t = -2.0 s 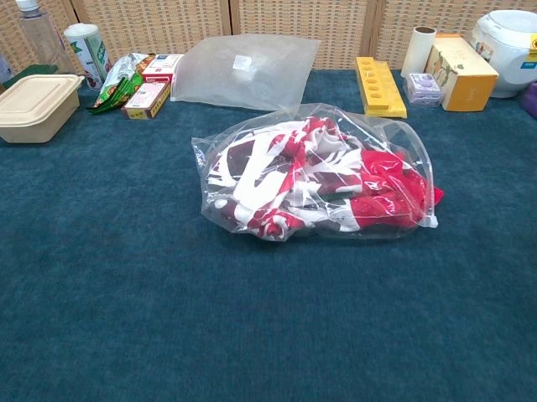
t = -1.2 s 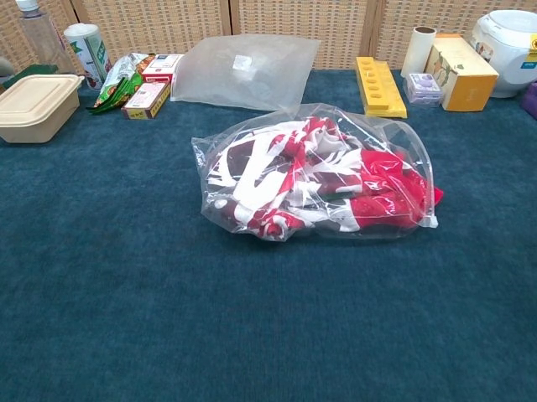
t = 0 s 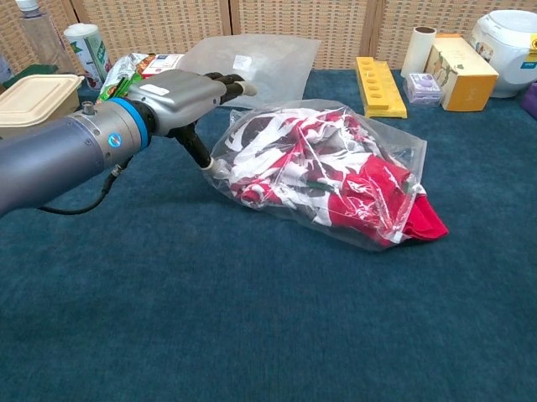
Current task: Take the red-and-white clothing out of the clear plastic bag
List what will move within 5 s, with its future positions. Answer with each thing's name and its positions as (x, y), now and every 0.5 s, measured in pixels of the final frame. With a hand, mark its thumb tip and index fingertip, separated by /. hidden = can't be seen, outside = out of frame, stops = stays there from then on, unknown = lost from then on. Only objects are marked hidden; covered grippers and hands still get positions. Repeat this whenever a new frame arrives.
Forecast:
clear plastic zip bag: (320, 170) (327, 171) (334, 174) (337, 172) (308, 164) (291, 170) (303, 123) (330, 104) (364, 120) (374, 132) (378, 140)
red-and-white patterned clothing: (323, 174) (328, 174) (339, 176) (342, 175) (311, 170) (295, 176) (309, 131) (335, 113) (368, 132) (378, 144) (368, 153)
left robot hand: (228, 175)/(256, 93) (247, 171)/(290, 96) (279, 188)/(321, 118) (299, 191)/(315, 143) (278, 168)/(289, 133) (251, 162)/(267, 114) (247, 121)/(257, 64) (263, 101)/(272, 35) (293, 113)/(305, 46) (309, 114)/(321, 50) (328, 112)/(335, 51)
right robot hand: outside outside outside outside outside outside outside (524, 152)/(515, 130) (519, 165)/(487, 109) (492, 175)/(460, 122) (455, 188)/(431, 137)

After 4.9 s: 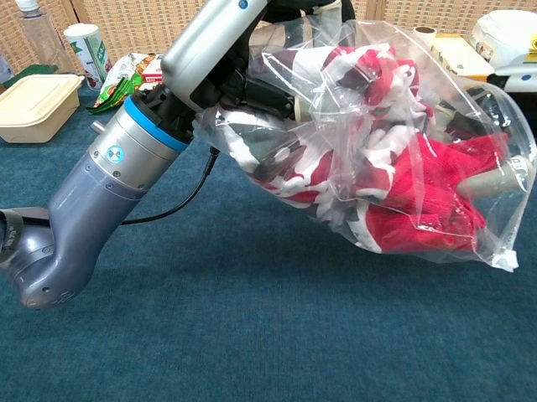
clear plastic zip bag: (378, 139) (376, 148) (372, 161) (374, 167) (380, 171) (384, 178) (383, 186) (383, 192) (384, 193) (389, 194) (378, 195)
red-and-white patterned clothing: (369, 152) (366, 157) (369, 170) (374, 174) (381, 178) (387, 183) (388, 188) (389, 192) (389, 193) (393, 194) (387, 196)
left robot hand: (327, 111)/(335, 50) (330, 118)/(334, 57) (327, 138)/(326, 84) (331, 142)/(335, 81) (347, 126)/(372, 35) (337, 137)/(374, 49) (268, 172)/(322, 90) (205, 188)/(261, 111) (234, 198)/(271, 153) (270, 193)/(278, 169) (264, 177)/(270, 162)
right robot hand: (458, 189)/(431, 136) (438, 184)/(431, 146) (440, 195)/(444, 154) (447, 192)/(447, 154) (457, 189)/(451, 154) (460, 184)/(450, 152) (459, 184)/(449, 152) (461, 188)/(454, 156) (463, 191)/(456, 157) (469, 193)/(462, 159) (465, 196)/(478, 163)

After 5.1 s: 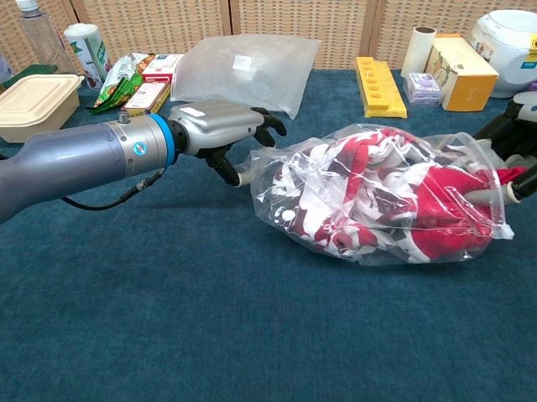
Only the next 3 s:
clear plastic zip bag: (376, 195) (309, 188) (172, 174) (178, 176) stops
red-and-white patterned clothing: (386, 196) (378, 186) (408, 194) (423, 201) (429, 205) stops
left robot hand: (263, 174)/(268, 161) (196, 154)/(197, 146) (64, 121)/(69, 110) (69, 160)/(97, 107) (61, 148)/(84, 84) outside outside
right robot hand: (464, 197)/(482, 164) (468, 178)/(508, 157) (515, 163)/(535, 144) (530, 171)/(522, 134) outside outside outside

